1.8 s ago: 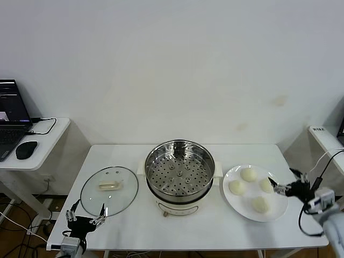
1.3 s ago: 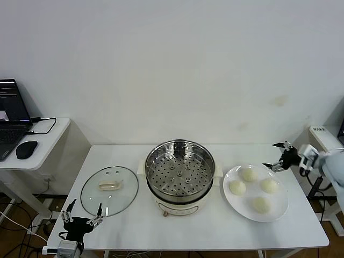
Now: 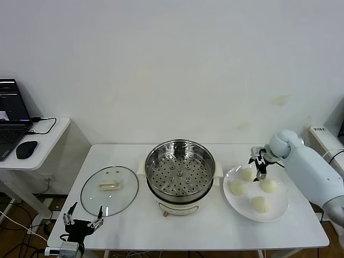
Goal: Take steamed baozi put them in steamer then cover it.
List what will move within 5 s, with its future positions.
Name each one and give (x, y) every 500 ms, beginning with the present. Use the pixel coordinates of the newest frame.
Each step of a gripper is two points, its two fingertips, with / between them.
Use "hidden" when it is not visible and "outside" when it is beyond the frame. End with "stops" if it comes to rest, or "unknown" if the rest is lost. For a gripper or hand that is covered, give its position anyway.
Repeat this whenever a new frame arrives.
white baozi: (248, 174) (248, 174) (249, 174) (249, 168) (244, 156) (218, 139) (189, 140) (176, 145) (177, 151) (177, 154) (176, 155)
robot's right gripper: (250, 165)/(253, 181) (250, 166)/(252, 182) (250, 169)/(252, 181) (251, 165)/(253, 177) (240, 143)/(242, 155) (208, 130)/(213, 143) (178, 138)/(188, 148) (171, 144)/(184, 150) (172, 150)/(185, 155) (171, 153)/(184, 158) (168, 149)/(185, 157)

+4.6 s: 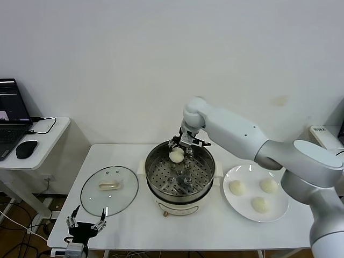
white baozi: (237, 187) (237, 187) (237, 187) (237, 187) (237, 187) (237, 187) (237, 187) (237, 187) (238, 186) (239, 179) (235, 159)
robot's left gripper: (80, 206)/(104, 209) (81, 206)/(105, 209) (81, 204)/(105, 208) (83, 204)/(107, 208) (84, 207)/(107, 211) (83, 210)/(107, 214) (83, 211)/(107, 215) (84, 212)/(107, 216) (84, 212)/(107, 216) (84, 209)/(107, 213) (82, 206)/(106, 210)
robot's right gripper: (171, 153)/(184, 158) (168, 146)/(185, 156) (196, 132)/(206, 149) (242, 145)/(247, 165) (248, 168)/(253, 187) (242, 177)/(246, 195) (238, 180)/(241, 197) (238, 180)/(240, 197) (238, 182)/(240, 195) (243, 174)/(244, 185) (232, 148)/(234, 160)

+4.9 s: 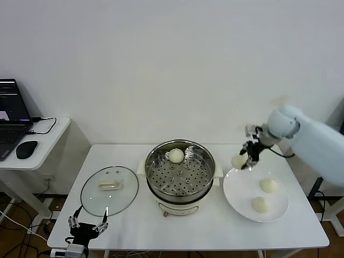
white baozi: (240, 162) (214, 147) (183, 155) (168, 163) (163, 168) (161, 171) stops
robot's right gripper: (237, 152)/(238, 165) (209, 142)/(211, 155) (180, 152)/(182, 164) (167, 160)/(169, 172) (162, 164)/(165, 176) (162, 159)/(165, 177) (190, 145)/(193, 164) (238, 154)/(243, 174) (256, 176)/(261, 195) (259, 191)/(265, 211) (259, 196)/(265, 215)

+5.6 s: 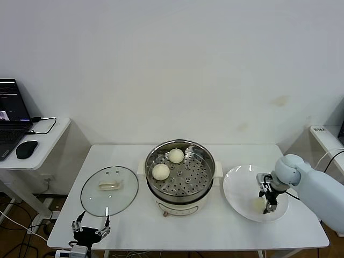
white baozi: (261, 204) (262, 196) (235, 164) (205, 149) (184, 156) (185, 171) (180, 181) (180, 185) stops
robot's left gripper: (85, 212)/(108, 216) (85, 210)/(108, 214) (79, 206)/(103, 209) (75, 206)/(100, 209) (73, 205)/(98, 207) (74, 205)/(99, 207) (75, 205)/(100, 208) (77, 205)/(101, 208) (78, 205)/(102, 208) (81, 203)/(105, 206) (84, 205)/(108, 209)
robot's right gripper: (261, 199)/(264, 213) (261, 188)/(263, 200) (234, 154)/(238, 166) (199, 141)/(208, 152) (178, 155)/(191, 161) (177, 171)/(192, 174) (173, 181)/(187, 182) (173, 184)/(187, 186) (169, 176)/(190, 181) (193, 147)/(208, 164) (243, 150)/(249, 169)

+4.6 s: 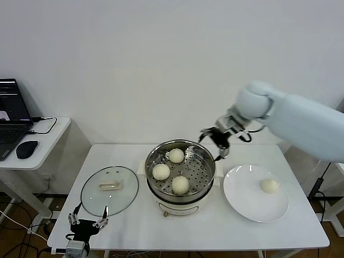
white baozi: (269, 185) (269, 185) (269, 185) (269, 185) (269, 185) (269, 185) (269, 185) (266, 178) (253, 167) (230, 162) (206, 157)
robot's left gripper: (82, 203)/(106, 207) (84, 206)/(108, 210) (82, 209)/(106, 213) (82, 211)/(105, 215) (82, 212)/(106, 216) (83, 213)/(106, 217) (83, 213)/(106, 217) (83, 212)/(106, 216) (78, 206)/(102, 210) (77, 204)/(102, 207) (76, 201)/(101, 204)
robot's right gripper: (204, 144)/(216, 162) (249, 154)/(254, 173) (265, 168)/(269, 187) (267, 174)/(271, 192) (268, 175)/(272, 193) (268, 178)/(272, 195) (267, 179)/(270, 193) (268, 176)/(271, 188) (249, 154)/(251, 166) (216, 140)/(218, 153) (197, 147)/(201, 160)

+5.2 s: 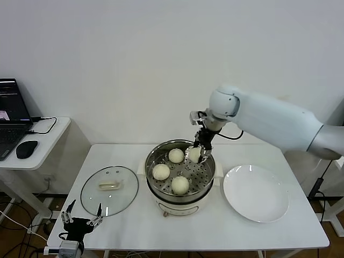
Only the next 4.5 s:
white baozi: (196, 155) (197, 163) (195, 168) stops
robot's left gripper: (75, 201)/(100, 204) (77, 201)/(101, 204) (78, 201)/(102, 205) (77, 199)/(102, 202) (75, 197)/(100, 199) (75, 193)/(100, 196) (83, 184)/(99, 196) (91, 176)/(98, 188) (97, 175)/(102, 188) (100, 173)/(104, 186)
robot's right gripper: (196, 150)/(200, 163) (196, 159)/(199, 172) (194, 162)/(197, 176) (196, 148)/(198, 166) (210, 115)/(200, 132) (247, 125)/(229, 134) (273, 155)/(253, 158) (283, 168)/(262, 169) (286, 172)/(265, 172) (290, 175)/(269, 175)

